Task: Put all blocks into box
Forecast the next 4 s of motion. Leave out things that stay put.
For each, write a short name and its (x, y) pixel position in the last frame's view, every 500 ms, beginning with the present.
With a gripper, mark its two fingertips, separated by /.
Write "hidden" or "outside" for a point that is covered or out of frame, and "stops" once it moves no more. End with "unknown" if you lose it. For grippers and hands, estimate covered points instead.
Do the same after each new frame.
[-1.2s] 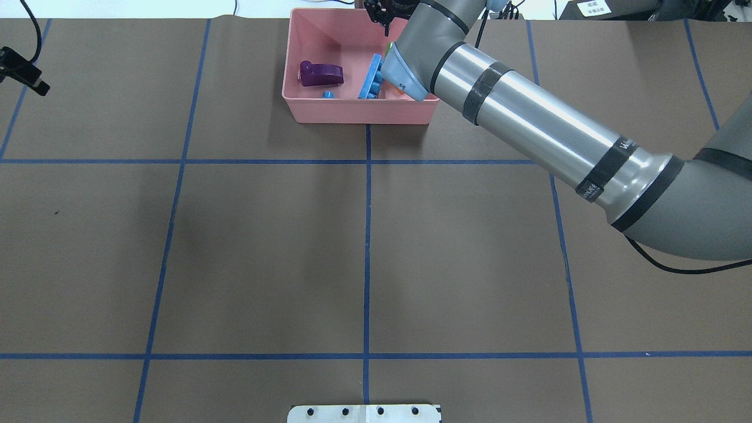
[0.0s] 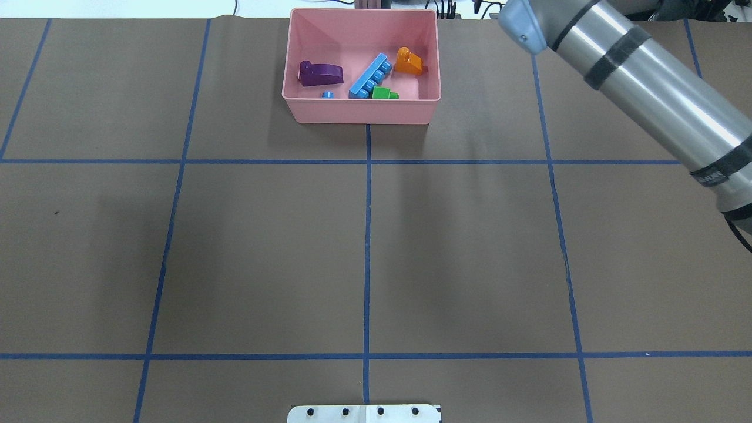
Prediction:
robot's right gripper: (509, 19)/(555, 19) (620, 50)/(666, 46) (725, 113)/outside outside outside outside outside outside outside

